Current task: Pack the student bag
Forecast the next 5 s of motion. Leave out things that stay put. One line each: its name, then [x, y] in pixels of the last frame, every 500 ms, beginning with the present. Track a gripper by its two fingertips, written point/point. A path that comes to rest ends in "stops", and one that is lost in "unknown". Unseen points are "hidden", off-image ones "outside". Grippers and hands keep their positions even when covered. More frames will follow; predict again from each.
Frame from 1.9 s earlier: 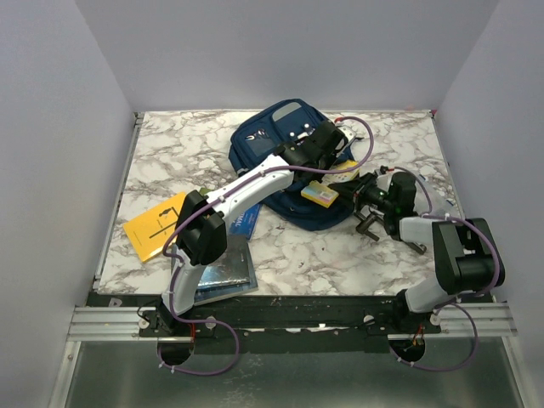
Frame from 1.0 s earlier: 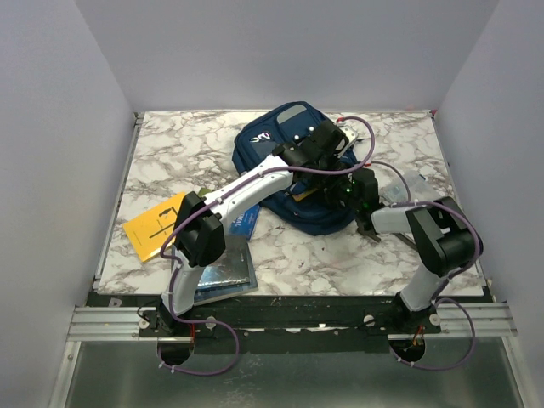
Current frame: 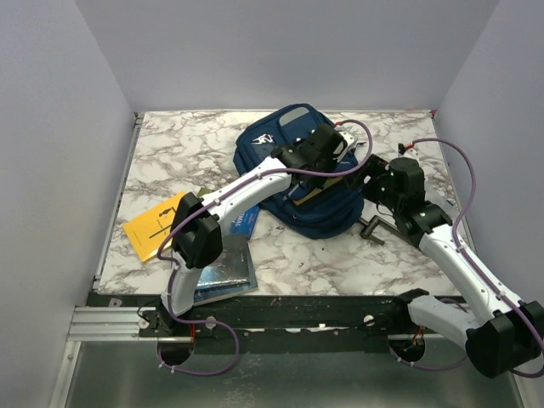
robot's left gripper: [319, 179]/[322, 181] [262, 170]/[282, 173] [240, 173]/[259, 171] [236, 167]/[256, 165] [239, 169]/[258, 167] [239, 169]/[258, 167] [251, 177]/[265, 171] [274, 199]/[285, 188] [286, 195]/[289, 191] [285, 189]/[285, 189] [278, 178]/[278, 178]
robot's right gripper: [347, 176]/[364, 184] [324, 201]/[339, 206] [281, 209]/[288, 213] [280, 207]/[288, 211] [280, 203]/[286, 206] [285, 203]/[285, 203] [284, 207]/[284, 207] [285, 211]/[285, 211] [287, 215]/[287, 215] [302, 222]/[302, 222] [309, 225]/[311, 225]

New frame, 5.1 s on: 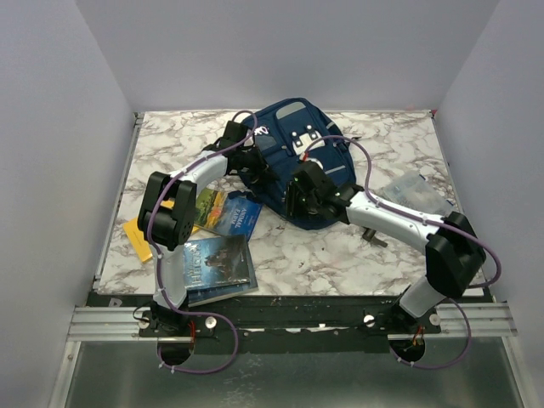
robot's left gripper: [279, 178]/[279, 178] [280, 181]/[280, 181] [280, 181]/[280, 181] [280, 181]/[280, 181] [279, 183]/[279, 183] [282, 181]/[282, 181] [280, 173]/[280, 173] [277, 172]/[277, 172] [258, 160]/[278, 159] [306, 189]/[319, 209] [320, 177]/[330, 193]
robot's right gripper: [284, 211]/[296, 212] [281, 202]/[290, 204] [288, 205]/[295, 207] [291, 205]/[291, 205] [298, 212]/[298, 212] [325, 205]/[325, 205] [341, 190]/[341, 190] [349, 184]/[349, 184] [348, 182]/[348, 182] [341, 186]/[341, 186] [340, 186]/[340, 186]

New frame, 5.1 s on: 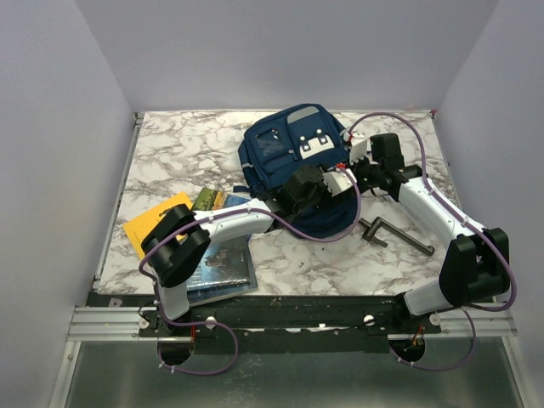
navy blue backpack: [300, 170] [300, 171] [294, 173] [288, 174] [287, 177] [287, 178] [292, 180] [297, 181] [297, 181] [297, 176] [293, 175]
robot's left gripper: [322, 177]/[330, 191] [327, 182]/[328, 184] [316, 190]/[316, 190] [309, 191]/[309, 191] [307, 195]/[307, 195] [308, 199]/[308, 199] [318, 201]/[318, 201] [319, 196]/[319, 196] [315, 193]/[315, 193] [306, 173]/[306, 173] [301, 169]/[301, 169]
robot's right gripper: [340, 187]/[340, 187] [341, 187]/[341, 187] [347, 187]/[347, 187] [346, 176]/[346, 176] [376, 162]/[378, 159] [340, 181]/[344, 184] [345, 175]/[356, 182] [340, 205]/[353, 212] [353, 165]/[363, 174] [351, 173]/[363, 184] [363, 167]/[373, 172]

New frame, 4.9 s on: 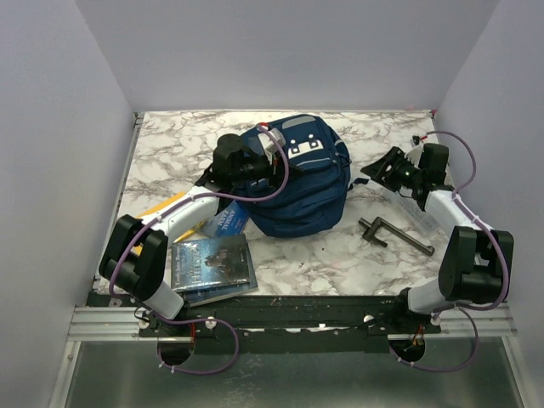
navy blue backpack: [294, 176] [291, 170] [291, 171] [290, 172] [290, 172] [290, 171] [293, 167] [305, 163] [309, 164] [307, 168] [312, 174]
robot's left gripper: [302, 170]/[302, 170] [298, 155]/[298, 155] [298, 158]/[298, 158] [298, 156]/[298, 156] [297, 156]/[297, 156] [296, 155]/[296, 155] [299, 151]/[299, 151] [310, 156]/[310, 156] [314, 161]/[314, 161] [313, 159]/[313, 159] [292, 165]/[311, 170]
robot's right gripper: [363, 170]/[372, 177] [359, 181]/[369, 176] [355, 179]/[361, 169] [344, 185]/[349, 176] [340, 181]/[344, 173] [343, 176]/[343, 176] [346, 183]/[346, 183] [344, 199]/[344, 199] [329, 204]/[329, 204] [328, 214]/[328, 214] [322, 224]/[322, 224]

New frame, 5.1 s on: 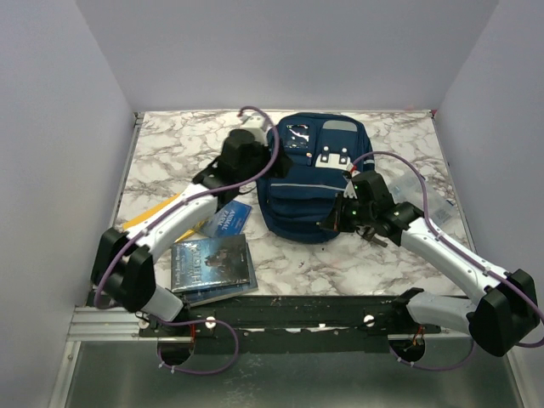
robot's left gripper: [273, 161]/[293, 164] [285, 210]/[302, 222] [289, 230]/[304, 228] [291, 243]/[305, 240] [294, 245]/[307, 245] [302, 242]/[313, 243] [296, 240]/[310, 241] [297, 240]/[304, 241] [305, 240]/[305, 240] [310, 242]/[310, 242] [312, 243]/[312, 243]
robot's right gripper: [322, 226]/[322, 226] [315, 231]/[315, 231] [310, 246]/[315, 248] [326, 221]/[337, 230] [327, 219]/[337, 237] [326, 227]/[327, 229] [326, 225]/[327, 227] [327, 225]/[328, 227] [327, 220]/[333, 228] [325, 225]/[331, 234] [325, 229]/[331, 239]

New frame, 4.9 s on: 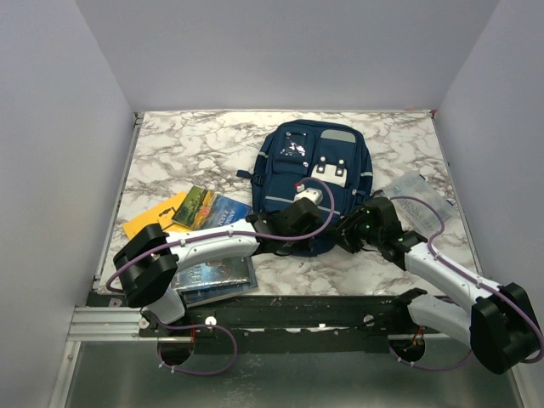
navy blue backpack: [312, 186] [313, 187] [313, 186] [312, 183] [318, 183] [320, 181] [329, 176] [326, 175] [328, 175] stops
robot's left gripper: [311, 243]/[311, 243] [313, 242]/[313, 242] [315, 242]/[315, 242] [309, 237]/[309, 237] [280, 226]/[280, 226] [257, 203]/[257, 203] [263, 174]/[263, 174] [258, 169]/[258, 169] [265, 151]/[265, 151] [250, 163]/[264, 156] [270, 220]/[283, 220]
robot's right gripper: [326, 229]/[332, 239] [326, 228]/[331, 239] [322, 230]/[326, 240] [329, 219]/[329, 219] [343, 220]/[343, 220] [349, 212]/[349, 212] [349, 207]/[349, 207] [350, 180]/[350, 180] [352, 168]/[352, 168] [353, 176]/[353, 176] [348, 183]/[348, 183]

